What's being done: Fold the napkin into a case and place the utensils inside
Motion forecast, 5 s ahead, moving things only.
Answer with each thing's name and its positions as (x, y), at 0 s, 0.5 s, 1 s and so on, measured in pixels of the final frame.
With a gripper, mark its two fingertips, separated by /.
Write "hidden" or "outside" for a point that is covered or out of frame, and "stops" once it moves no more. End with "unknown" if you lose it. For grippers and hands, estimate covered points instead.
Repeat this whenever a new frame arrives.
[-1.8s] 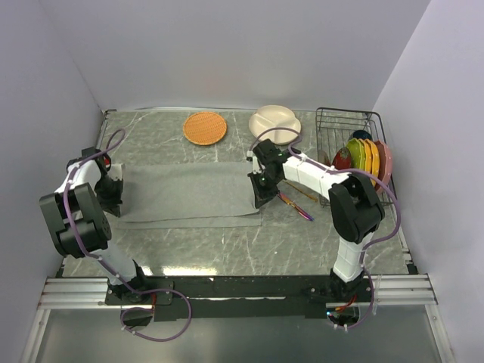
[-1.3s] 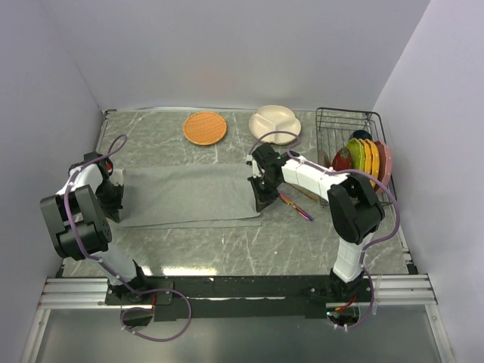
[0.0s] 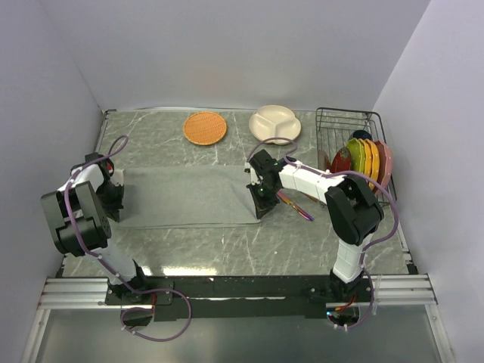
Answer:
robot's left gripper: (118, 220)/(118, 220) (118, 220)/(118, 220) (118, 220)/(118, 220) (119, 224)/(119, 224) (101, 197)/(127, 195) (127, 111)/(144, 113) (187, 169)/(195, 157) (190, 168)/(195, 152) (177, 169)/(181, 153) (138, 171)/(141, 155) (141, 159)/(148, 145)
robot's right gripper: (258, 217)/(258, 217) (259, 216)/(259, 216) (260, 218)/(260, 218) (259, 219)/(259, 219) (250, 202)/(270, 195) (218, 110)/(240, 101) (202, 163)/(216, 170) (194, 160)/(205, 171) (207, 159)/(217, 171) (209, 159)/(219, 171) (202, 152)/(212, 164)

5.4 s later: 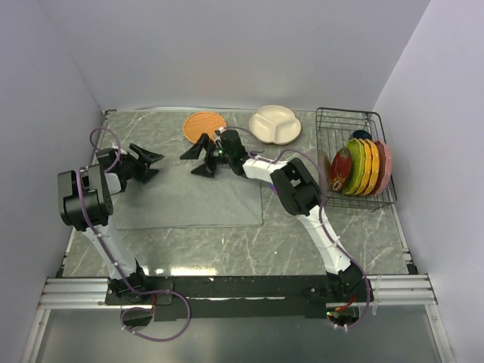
robot's left gripper: (157, 170)/(163, 156) (153, 170)/(159, 153) (149, 170)/(155, 153) (153, 167)/(159, 151) (195, 162)/(202, 148) (171, 164)/(176, 148) (142, 166)/(147, 152) (129, 159)/(142, 147) (101, 159)/(125, 154) (120, 199)/(134, 194) (116, 197)/(129, 194)
robot's right gripper: (181, 158)/(191, 171) (203, 154)/(212, 169) (228, 154)/(238, 168) (228, 156)/(238, 167) (217, 157)/(228, 169) (226, 157)/(238, 171) (227, 158)/(239, 171) (224, 153)/(236, 166) (226, 156)/(242, 162) (240, 177)/(258, 179) (243, 179)/(262, 180)

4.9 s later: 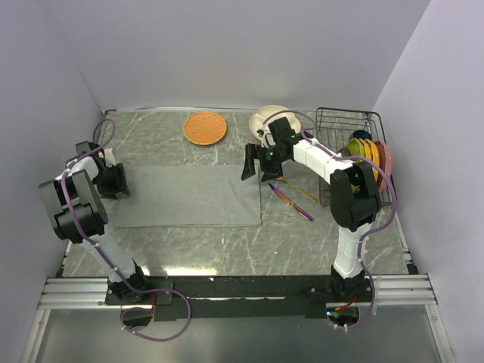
grey cloth napkin: (191, 196) (191, 196) (191, 196) (192, 196) (198, 195) (209, 194) (220, 194) (224, 194) stops
robot's left gripper: (116, 197)/(129, 194) (118, 196)/(130, 195) (123, 195)/(128, 195) (131, 194)/(131, 194) (164, 174)/(164, 174) (185, 181)/(185, 181) (233, 189)/(233, 189) (239, 182)/(248, 179) (189, 175)/(202, 171) (186, 204)/(197, 201) (189, 198)/(195, 205)
robot's right gripper: (243, 179)/(261, 180) (244, 181)/(263, 183) (244, 181)/(263, 183) (244, 182)/(263, 184) (243, 183)/(262, 185) (246, 186)/(264, 189) (248, 186)/(267, 189) (249, 188)/(267, 191) (253, 186)/(268, 189) (255, 183)/(265, 184) (252, 189)/(262, 190)

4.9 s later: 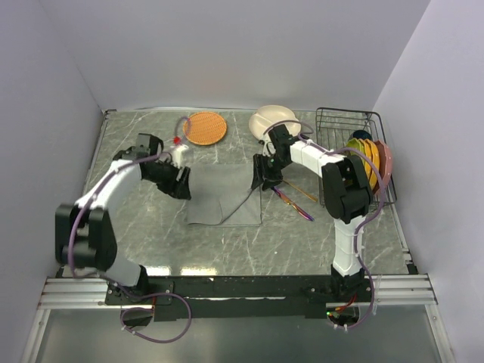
grey cloth napkin: (225, 194) (224, 193) (222, 189) (214, 188) (212, 193) stops
robot's left gripper: (181, 192)/(191, 198) (196, 227)/(197, 232) (174, 199)/(179, 203) (166, 192)/(172, 194) (185, 187)/(192, 189) (199, 192)/(207, 193) (198, 203)/(202, 207) (186, 206)/(189, 215) (201, 203)/(206, 213) (214, 211)/(219, 222) (215, 215)/(217, 222)
robot's right gripper: (253, 188)/(262, 189) (247, 171)/(258, 172) (239, 157)/(255, 157) (244, 173)/(250, 174) (243, 192)/(249, 193) (244, 193)/(251, 194) (247, 193)/(251, 194) stops

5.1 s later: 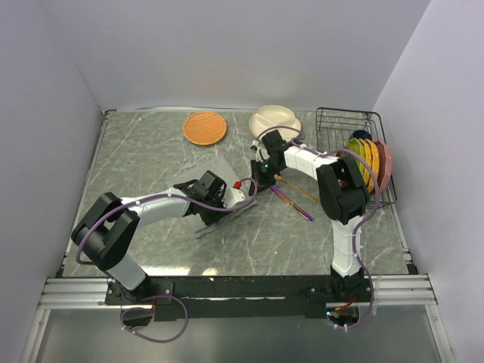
robot's left gripper: (215, 216)/(217, 221) (216, 218)/(216, 218) (218, 218)/(218, 218) (219, 221)/(219, 221) (211, 220)/(214, 229) (176, 180)/(189, 190) (158, 131)/(181, 139) (181, 148)/(196, 142) (199, 168)/(205, 154) (202, 176)/(206, 160) (182, 182)/(186, 166)
robot's right gripper: (250, 194)/(250, 194) (250, 195)/(250, 195) (252, 194)/(252, 194) (253, 195)/(253, 195) (254, 199)/(254, 199) (252, 210)/(252, 210) (246, 187)/(264, 183) (212, 127)/(223, 123) (203, 149)/(213, 160) (205, 159)/(215, 171) (210, 159)/(220, 171)

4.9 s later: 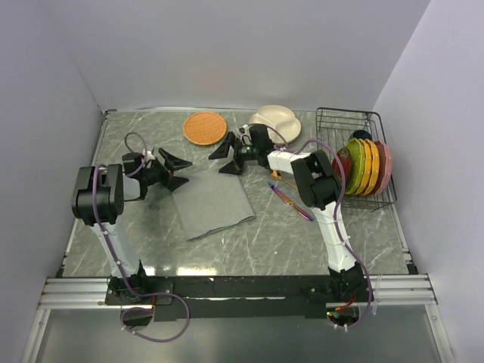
robot's left gripper: (187, 179)/(191, 164) (168, 177)/(174, 164) (178, 158)/(189, 151) (199, 177)/(206, 164) (198, 181)/(204, 166) stops
robot's right gripper: (210, 159)/(220, 171) (210, 156)/(223, 165) (206, 112)/(216, 113) (211, 153)/(220, 168) (222, 160)/(231, 174) (205, 170)/(213, 184) (215, 171)/(222, 186) (211, 176)/(219, 189) (212, 189)/(219, 203) (223, 192)/(230, 205) (211, 196)/(217, 209)

